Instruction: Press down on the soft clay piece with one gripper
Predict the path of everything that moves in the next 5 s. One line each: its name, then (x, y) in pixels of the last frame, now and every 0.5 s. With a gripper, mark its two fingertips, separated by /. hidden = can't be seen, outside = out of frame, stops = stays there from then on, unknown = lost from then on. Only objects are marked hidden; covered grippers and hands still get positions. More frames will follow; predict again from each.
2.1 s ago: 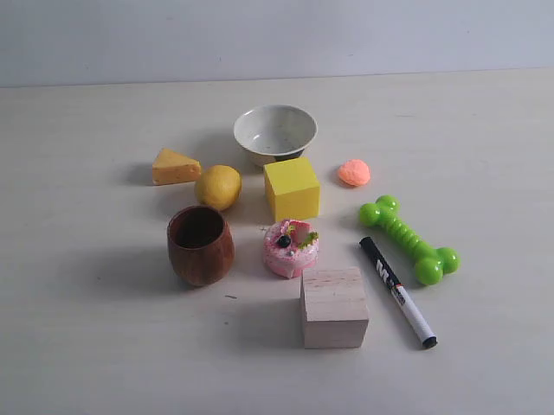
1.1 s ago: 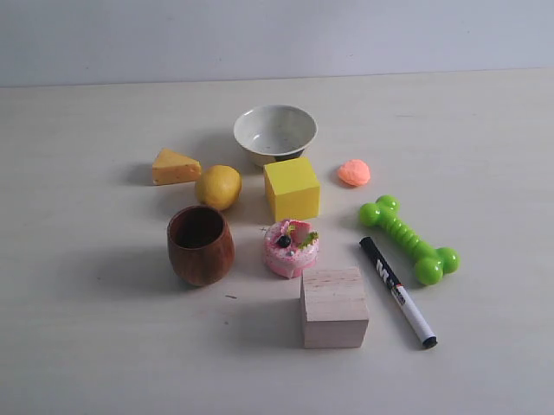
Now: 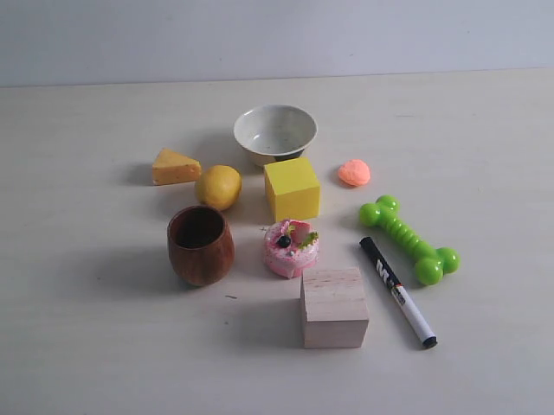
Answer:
robot's right gripper: outside outside outside outside (524, 16)/(524, 16) (480, 29)/(480, 29) (515, 56)/(515, 56) (515, 65)/(515, 65) (454, 78)/(454, 78) (442, 72)/(442, 72) (401, 87)/(401, 87)

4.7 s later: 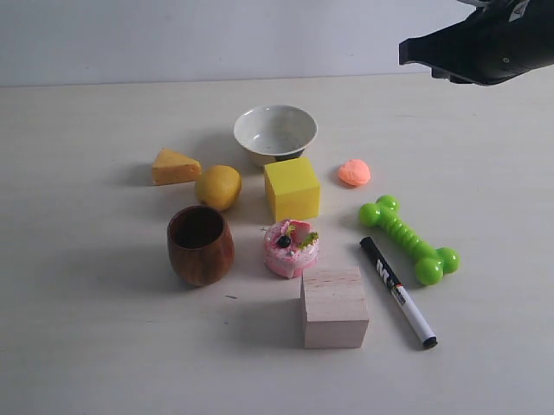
robot's right gripper: (436, 69)/(436, 69) (374, 100)/(374, 100) (373, 92)/(373, 92) (367, 80)/(367, 80) (364, 86)/(365, 86) (360, 125)/(360, 125) (350, 133)/(350, 133) (356, 160)/(356, 160) (355, 167)/(355, 167) (354, 175)/(354, 175) (354, 177)/(354, 177)

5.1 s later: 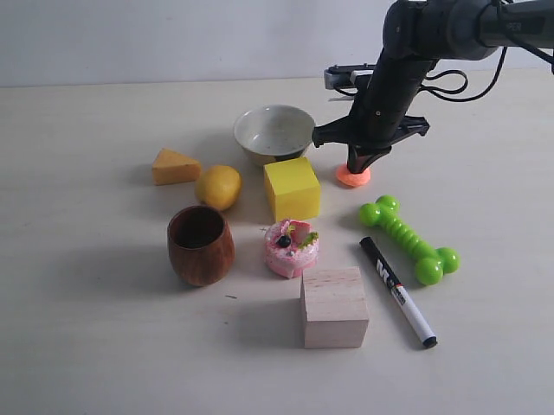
robot's right gripper: (354, 178)/(354, 178) (354, 180)/(354, 180) (353, 181)/(355, 180) (343, 182)/(359, 181) (338, 176)/(360, 174) (340, 173)/(359, 172) (345, 171)/(360, 170) (351, 166)/(352, 166) (355, 148)/(355, 148) (369, 70)/(369, 70) (441, 27)/(441, 27)

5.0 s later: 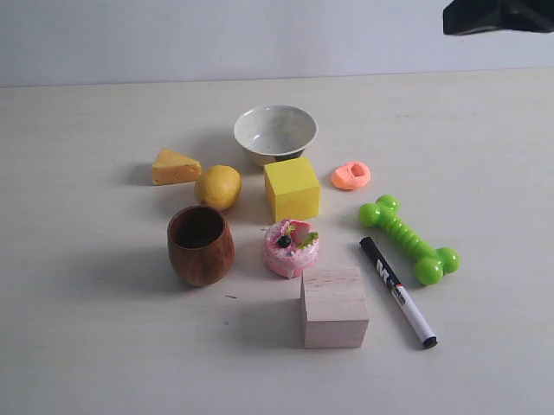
robot's right gripper: (441, 27)/(441, 27) outside outside outside outside outside outside stops

